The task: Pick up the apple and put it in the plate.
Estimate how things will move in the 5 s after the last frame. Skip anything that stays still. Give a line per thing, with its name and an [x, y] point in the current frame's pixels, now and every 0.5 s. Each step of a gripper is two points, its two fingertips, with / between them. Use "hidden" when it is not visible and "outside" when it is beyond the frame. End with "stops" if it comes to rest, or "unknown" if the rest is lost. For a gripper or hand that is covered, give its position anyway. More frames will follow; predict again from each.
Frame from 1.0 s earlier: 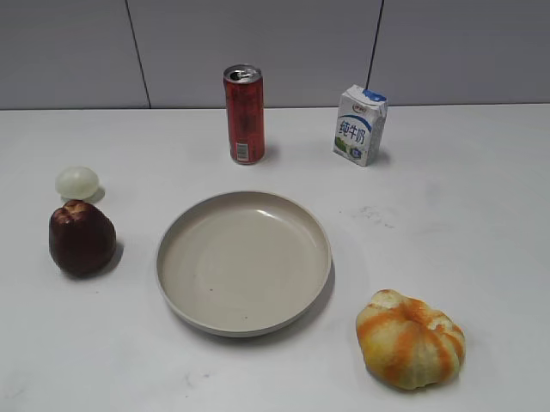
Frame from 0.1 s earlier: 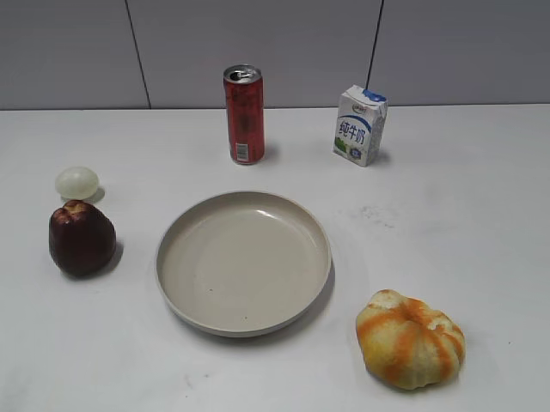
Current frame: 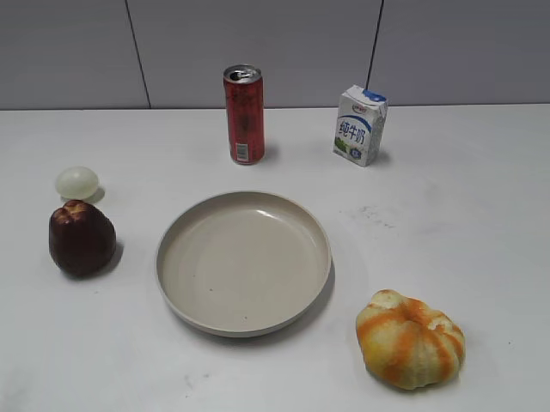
dark red apple: [82, 239] [82, 239] [82, 239] [82, 239] [82, 239] [157, 203] [216, 223] [229, 238] stops
robot's left gripper: outside outside [14, 145]/[61, 161] [59, 214]/[97, 227] [67, 231]/[102, 245] [119, 189]/[152, 207] [227, 207]/[256, 234] [209, 166]/[247, 194] outside/[32, 144] outside outside

